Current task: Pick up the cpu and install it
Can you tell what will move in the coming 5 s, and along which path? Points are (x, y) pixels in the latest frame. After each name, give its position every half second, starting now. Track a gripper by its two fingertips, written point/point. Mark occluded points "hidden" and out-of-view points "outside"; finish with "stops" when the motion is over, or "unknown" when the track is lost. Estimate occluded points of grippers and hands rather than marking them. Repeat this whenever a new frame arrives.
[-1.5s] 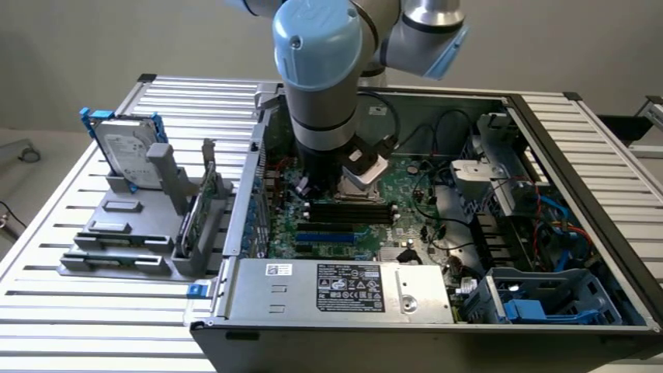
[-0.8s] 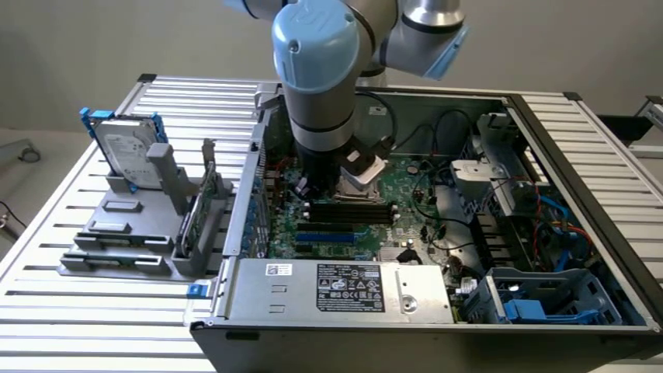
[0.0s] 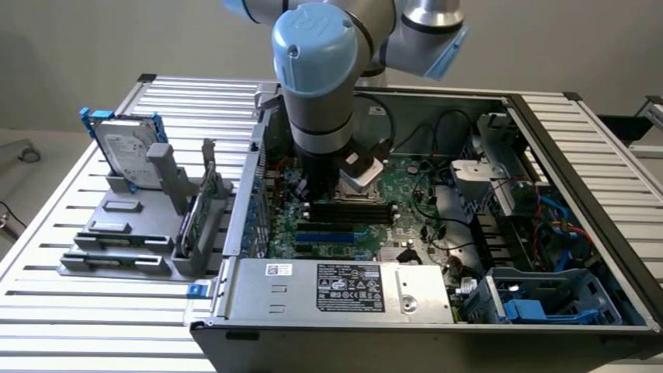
gripper: (329, 195)/(329, 195) (329, 196)/(329, 196) (329, 196)/(329, 196) (328, 197)/(329, 196) (328, 196)/(328, 196) (328, 197)/(328, 197) (328, 192)/(328, 192) (328, 185)/(328, 184) (326, 178)/(326, 178) (324, 172)/(324, 171) (323, 166)/(323, 166)

